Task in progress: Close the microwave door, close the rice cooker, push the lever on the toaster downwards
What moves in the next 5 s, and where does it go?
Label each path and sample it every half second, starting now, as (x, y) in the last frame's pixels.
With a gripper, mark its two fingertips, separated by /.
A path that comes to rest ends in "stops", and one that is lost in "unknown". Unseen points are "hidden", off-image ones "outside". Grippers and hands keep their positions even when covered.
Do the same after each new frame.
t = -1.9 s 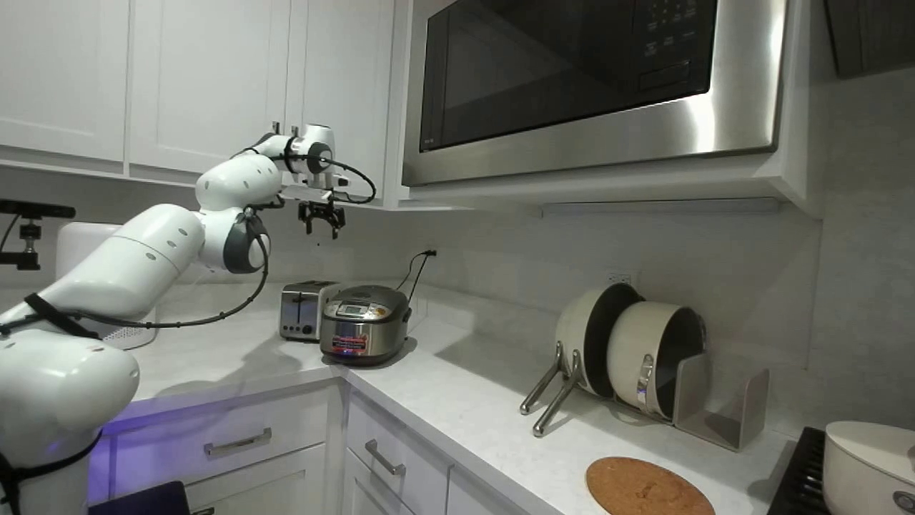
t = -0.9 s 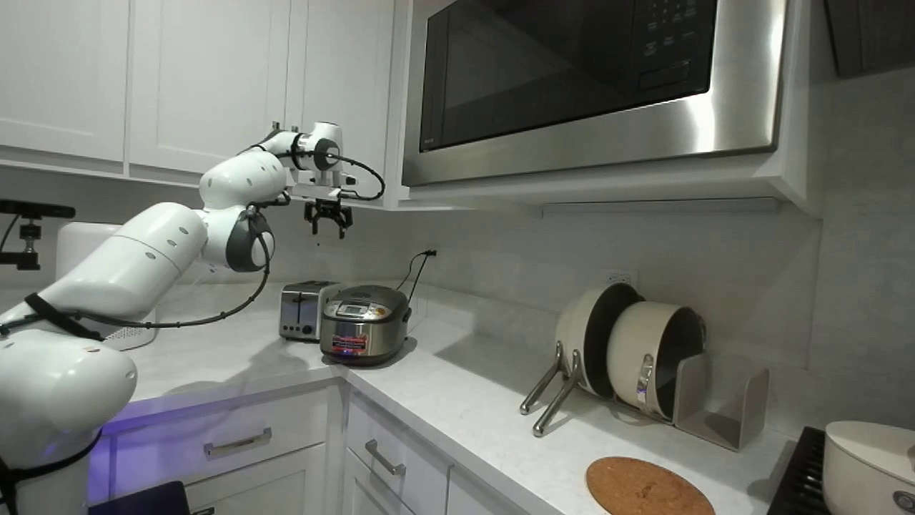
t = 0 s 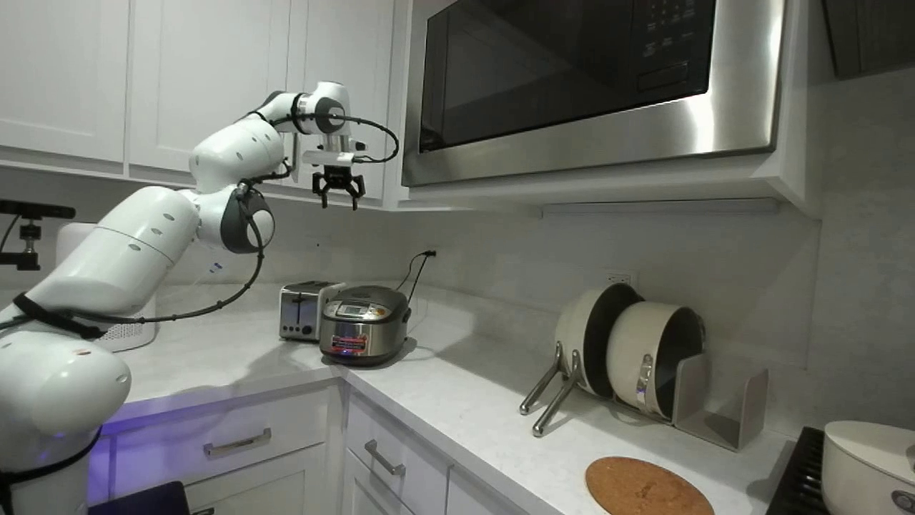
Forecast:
gripper: (354, 209)/(326, 207) (348, 182)/(317, 181) (335, 161)/(301, 161) (321, 165)/(303, 163) (316, 177)/(316, 177) (317, 187)/(316, 187) (322, 188)/(306, 184) (324, 189)/(304, 184) (320, 217)/(289, 209) (289, 242)/(273, 237) (289, 241)/(289, 241)

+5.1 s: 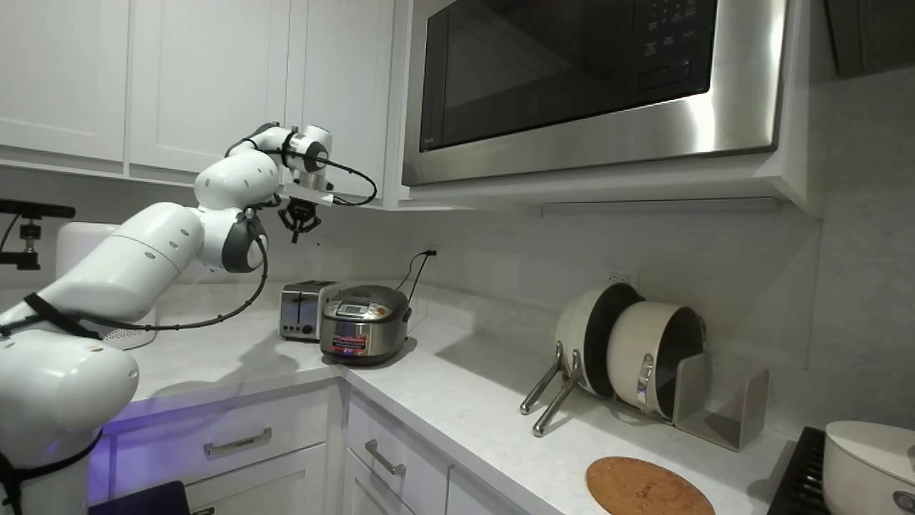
gripper: (294, 243)/(294, 243) (302, 259)/(302, 259) (299, 270)/(298, 270) (298, 277)/(298, 277) (296, 286)/(296, 286) (294, 296)/(293, 296) (297, 299)/(296, 299) stops

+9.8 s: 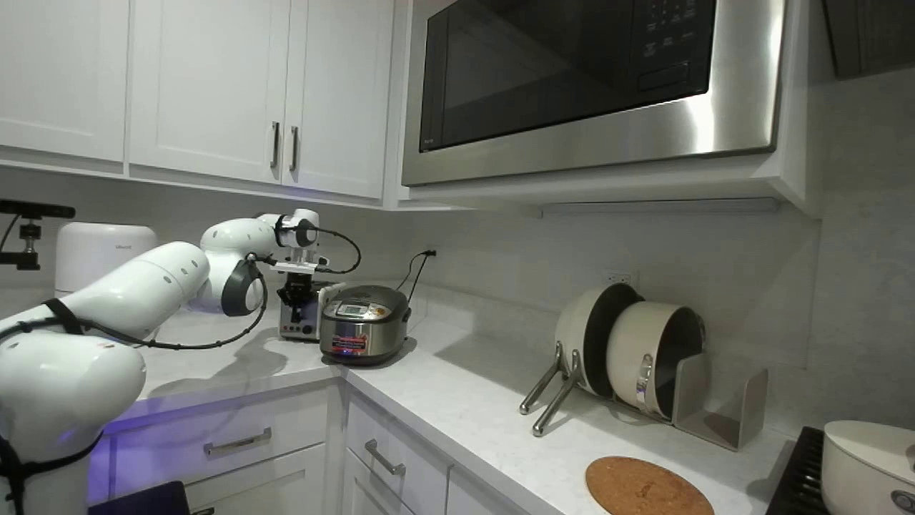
gripper: (295, 319)/(294, 319) (295, 319)/(294, 319) (294, 319)/(294, 319) (294, 320)/(294, 320) (294, 320)/(294, 320) (297, 322)/(289, 321) (305, 325)/(282, 323) (314, 317)/(287, 316) (311, 280)/(283, 279) (300, 258)/(271, 257) (297, 252)/(282, 252)

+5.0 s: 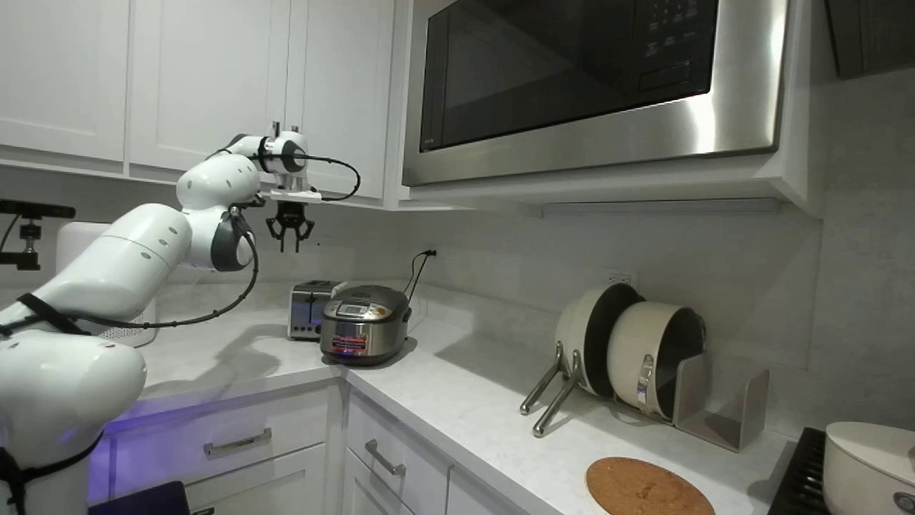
gripper: (297, 252)/(282, 252) (302, 257)/(302, 257) (317, 266)/(317, 266) (319, 272)/(319, 272) (311, 278)/(311, 278) (302, 285)/(302, 285) (305, 293)/(305, 293) (307, 300)/(307, 300) stops

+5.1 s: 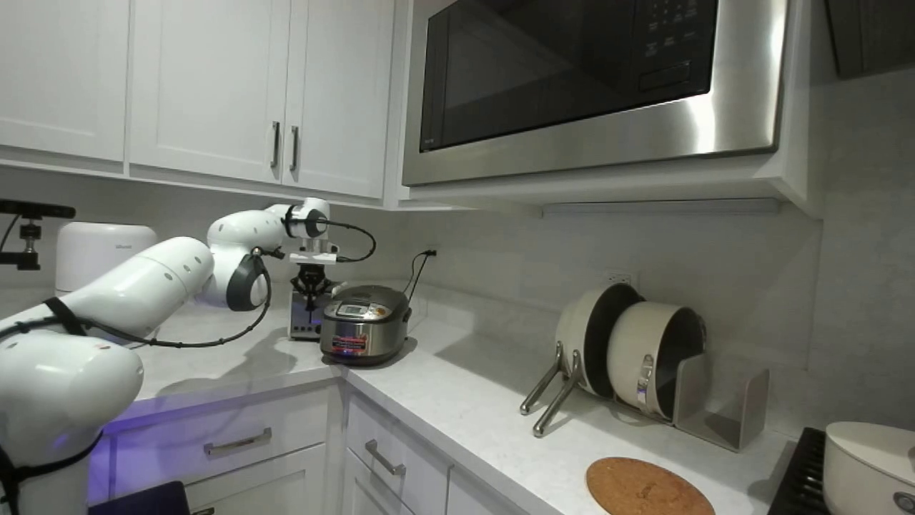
gripper: (309, 307)/(309, 307) (312, 315)/(311, 315) (312, 317)/(312, 317) (312, 319)/(312, 319) (312, 321)/(311, 321) (312, 321)/(311, 321) (319, 327)/(302, 326) (320, 316)/(293, 316) (312, 280)/(285, 282) (308, 251)/(281, 254) (304, 234)/(275, 235)

